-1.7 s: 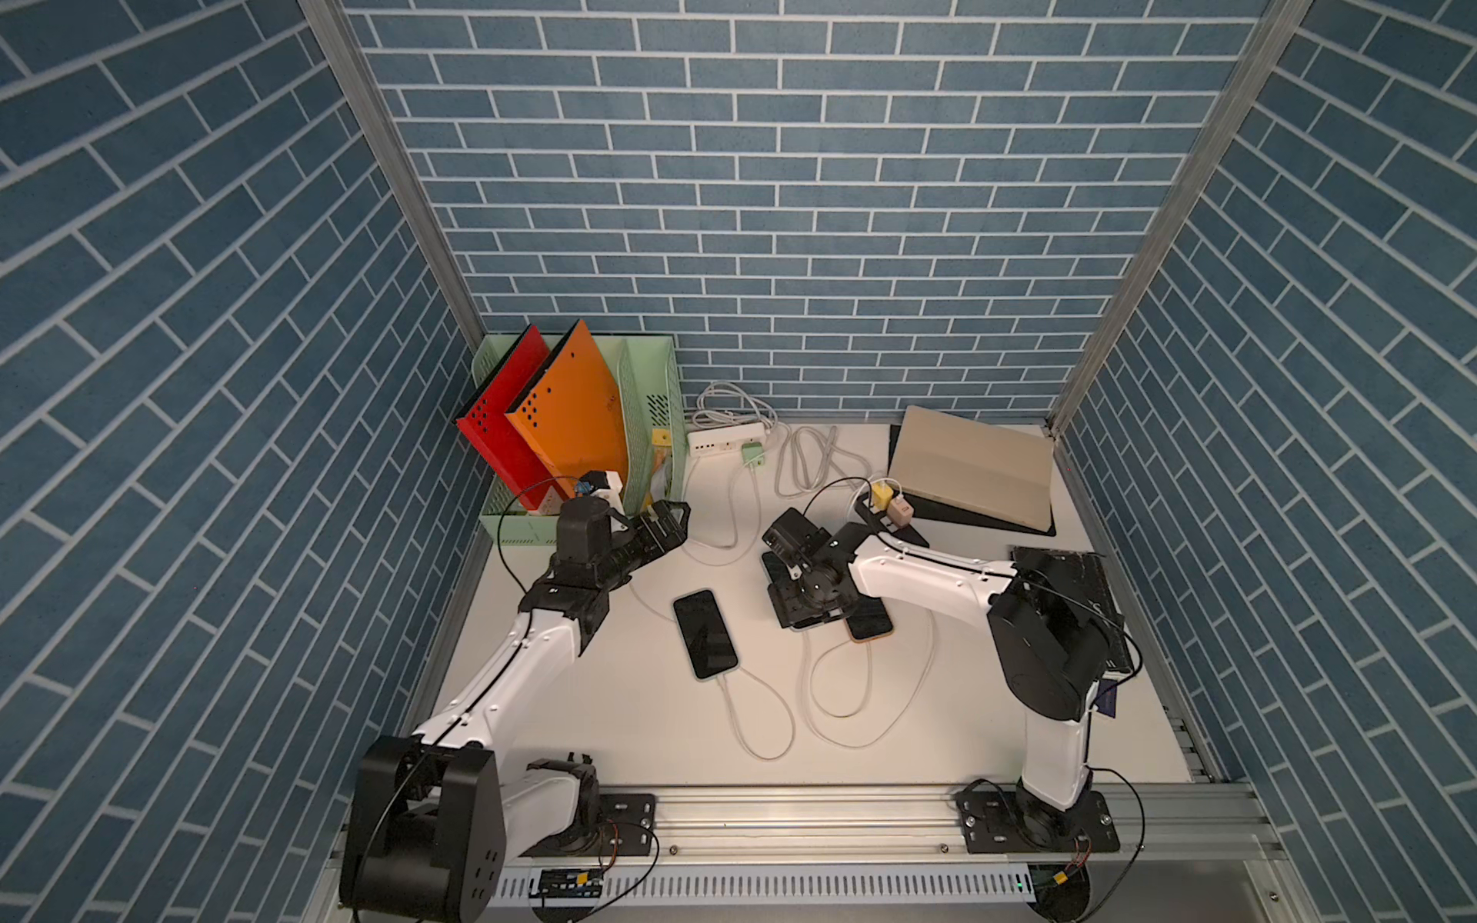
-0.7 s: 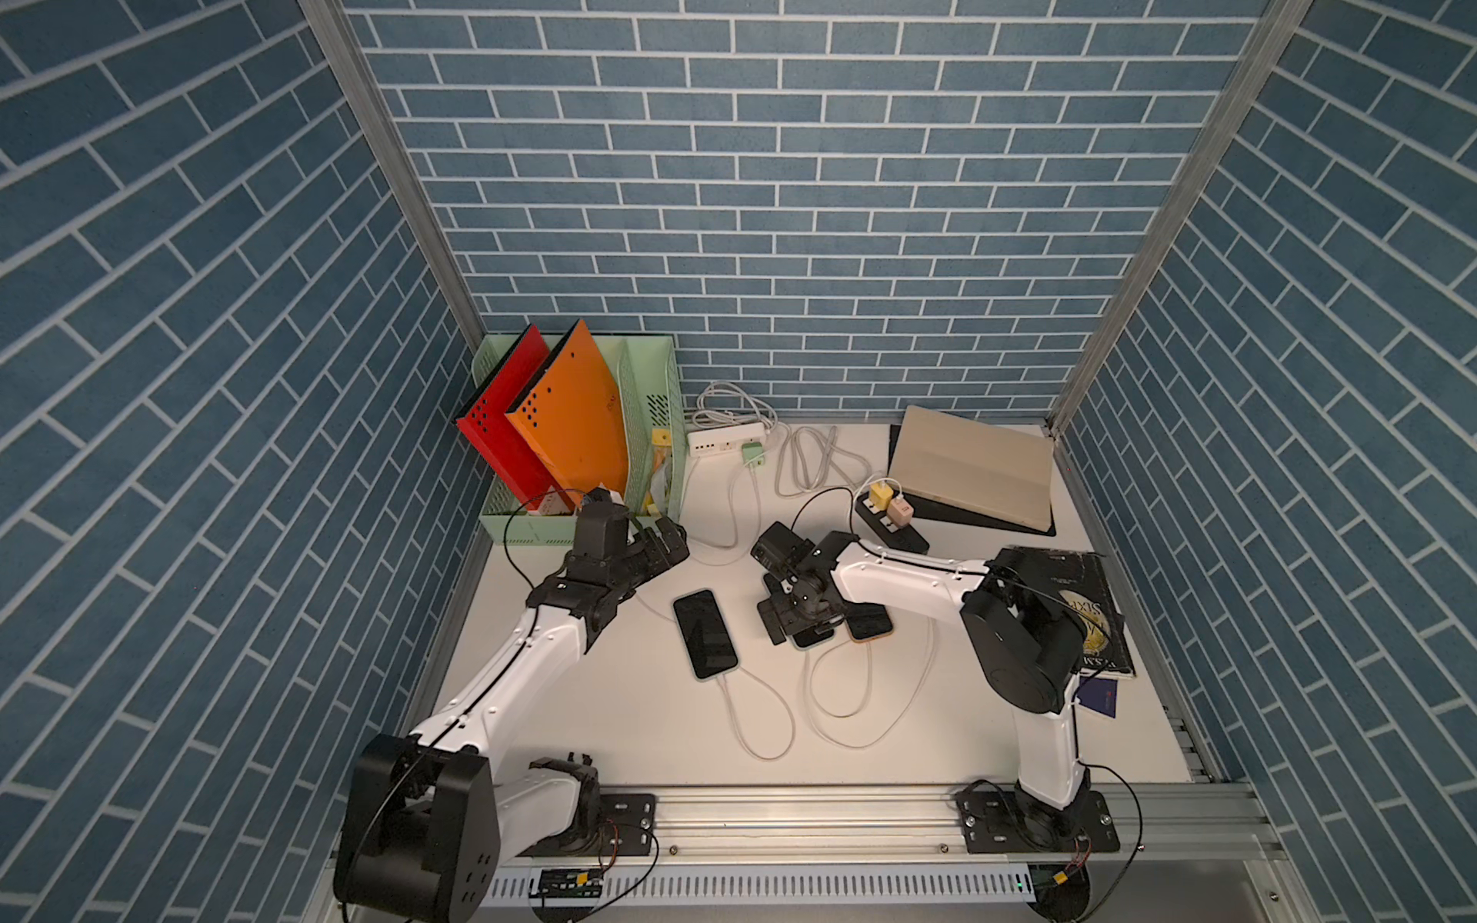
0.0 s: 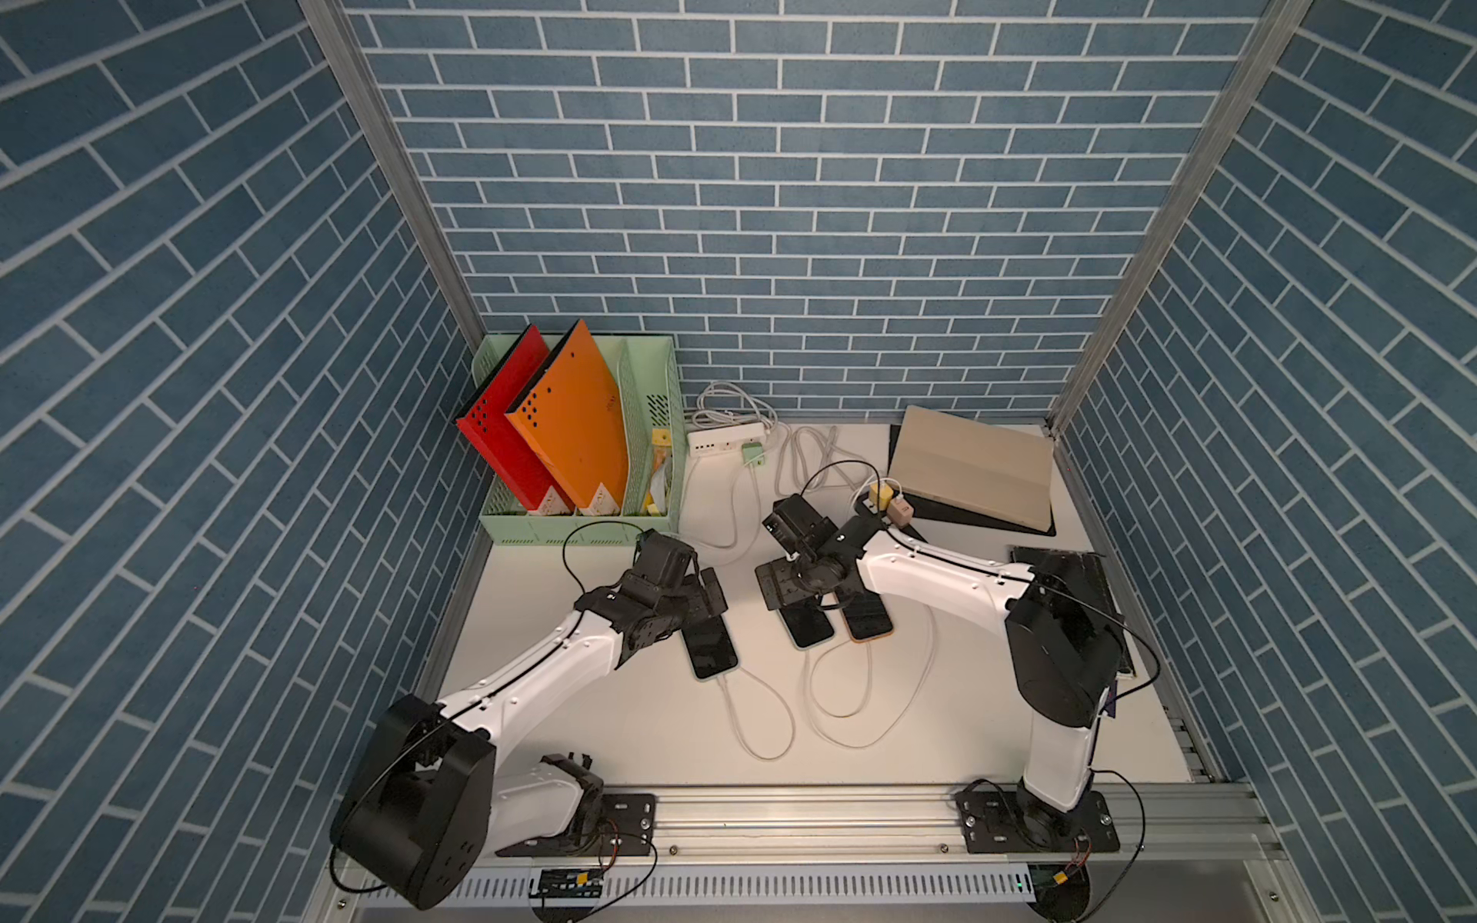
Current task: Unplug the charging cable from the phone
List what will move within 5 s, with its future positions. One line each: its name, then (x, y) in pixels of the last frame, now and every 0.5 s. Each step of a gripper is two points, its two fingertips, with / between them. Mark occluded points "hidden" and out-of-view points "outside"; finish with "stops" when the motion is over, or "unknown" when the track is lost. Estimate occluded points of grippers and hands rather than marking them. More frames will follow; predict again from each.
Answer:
black phone with pale case: (706, 632) (706, 632) (706, 632) (706, 632) (706, 632) (706, 632) (704, 632) (702, 634) (698, 637) (696, 626) (699, 592)
robot's left gripper: (669, 613)/(721, 591) (674, 654)/(730, 635) (679, 648)/(734, 629) (682, 643)/(734, 626) (683, 639)/(730, 622) (682, 638)/(728, 622) (678, 637)/(725, 621) (677, 637)/(721, 622) (676, 637)/(720, 622) (659, 635)/(705, 621) (664, 583)/(711, 568)

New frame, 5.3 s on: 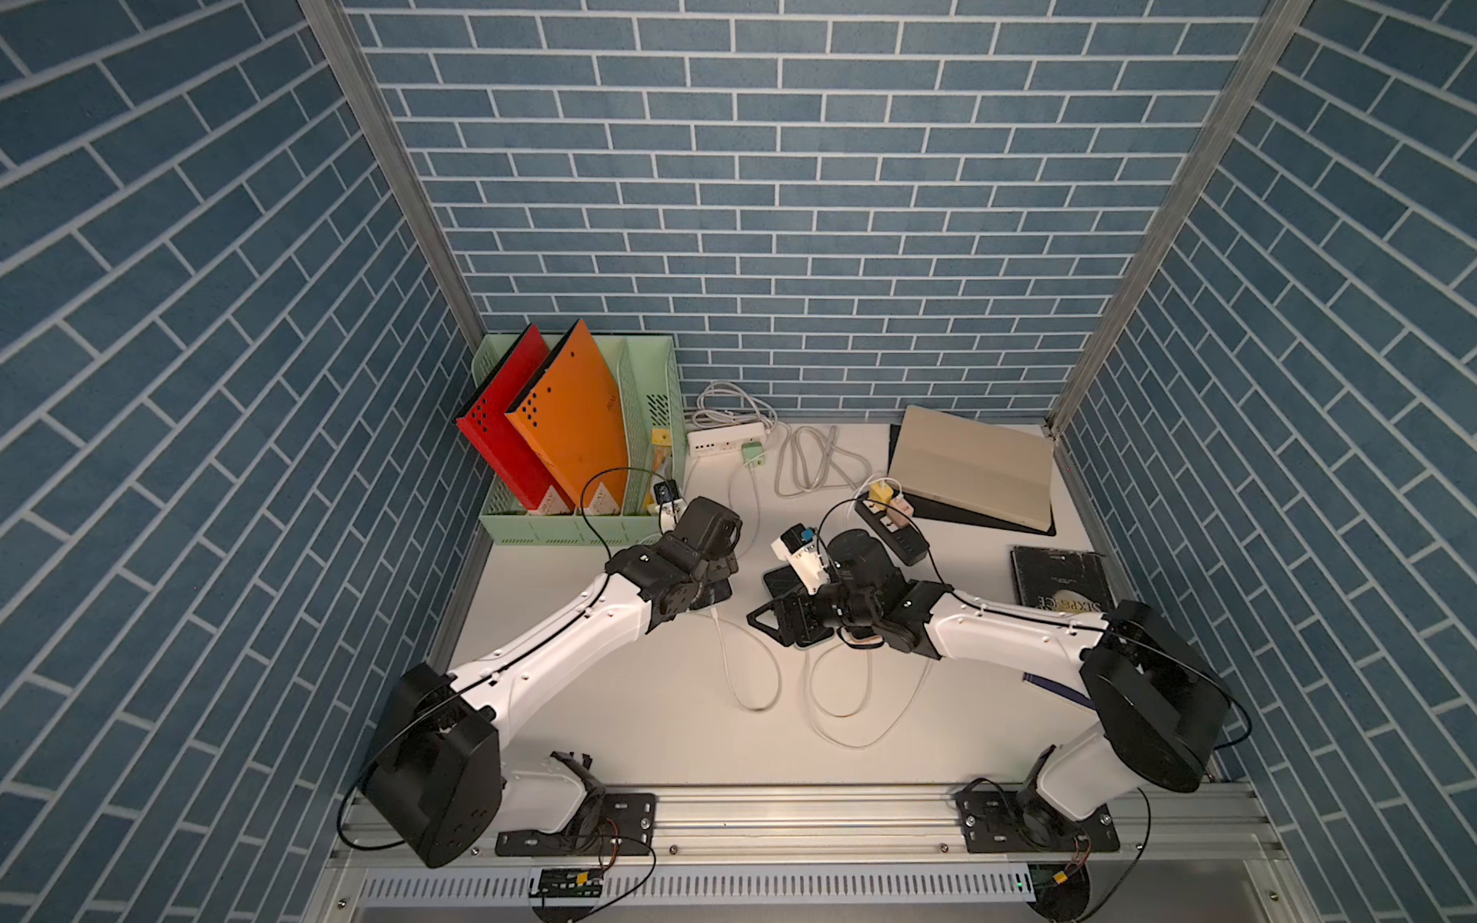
black phone with pale case: (702, 572) (709, 545) (713, 532) (713, 531) (713, 528) (712, 525) (709, 528) (705, 551) (702, 583) (706, 620) (710, 635)
robot's left gripper: (671, 558)/(719, 543) (681, 528)/(728, 515) (684, 519)/(731, 506) (684, 519)/(731, 506) (684, 517)/(731, 504) (679, 513)/(727, 500) (677, 515)/(726, 502) (673, 523)/(722, 510) (672, 571)/(720, 561) (682, 612)/(728, 604) (689, 628)/(734, 622)
robot's right gripper: (749, 620)/(778, 600) (734, 622)/(751, 609) (729, 613)/(737, 607) (731, 609)/(732, 608) (732, 611)/(733, 610) (738, 619)/(739, 618) (744, 627)/(749, 625) (744, 616)/(766, 608) (770, 580)/(807, 573) (793, 552)/(841, 547) (800, 553)/(849, 548)

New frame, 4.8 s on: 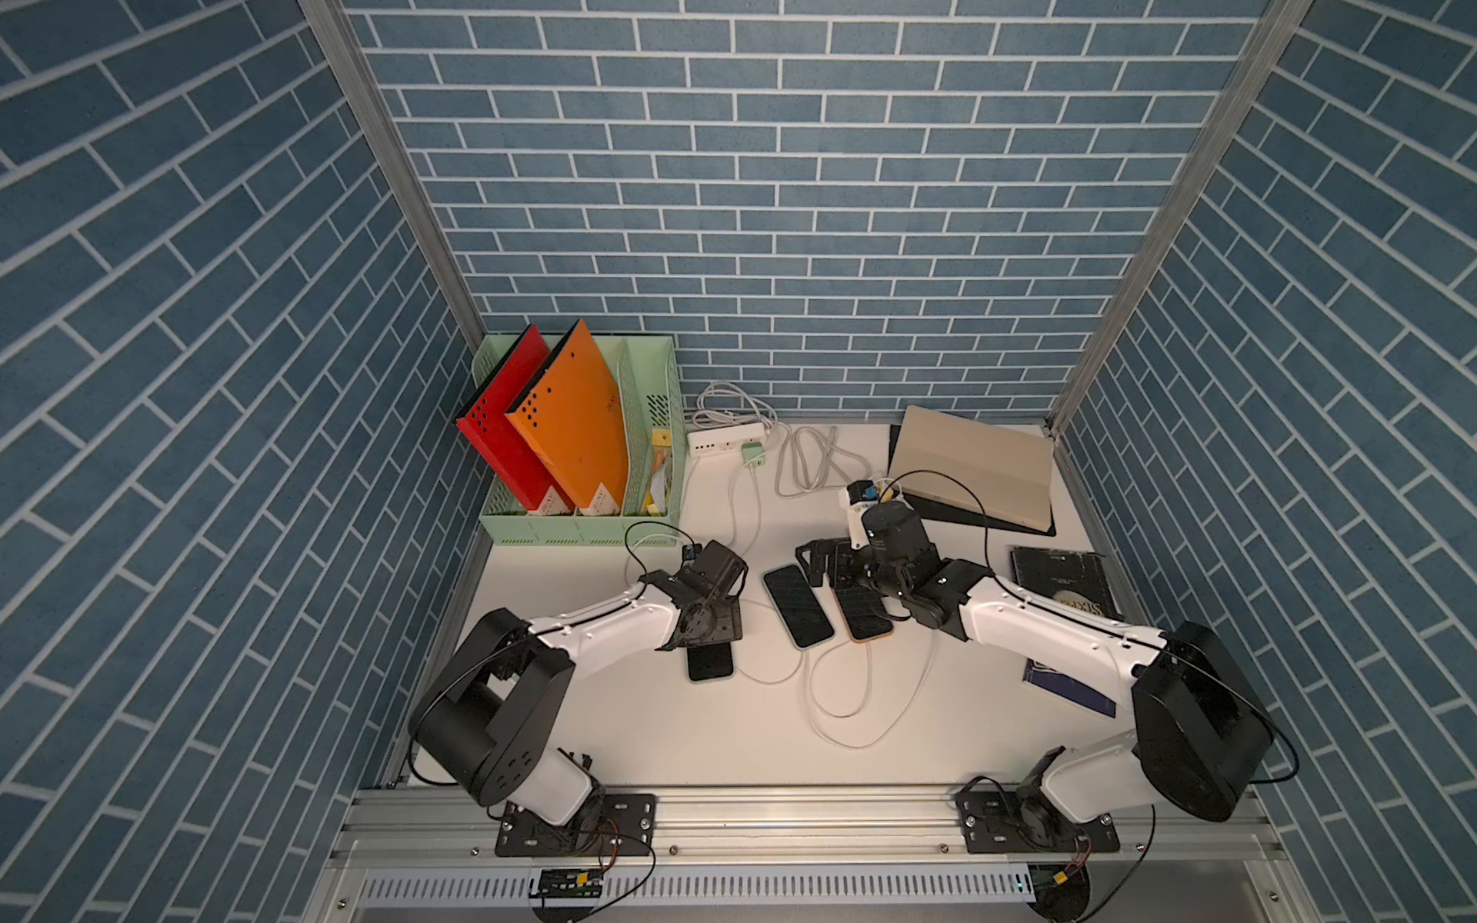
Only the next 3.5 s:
robot's left gripper: (684, 630)/(730, 623) (690, 628)/(735, 622) (676, 594)/(733, 589) (610, 546)/(669, 533) (564, 542)/(624, 526) (546, 575)/(607, 558) (551, 548)/(611, 533) (553, 550)/(613, 536)
robot's right gripper: (798, 551)/(847, 546) (805, 550)/(854, 547) (846, 532)/(898, 530) (923, 530)/(981, 528) (961, 528)/(1019, 527) (961, 539)/(1019, 537) (969, 537)/(1028, 536) (973, 544)/(1032, 544)

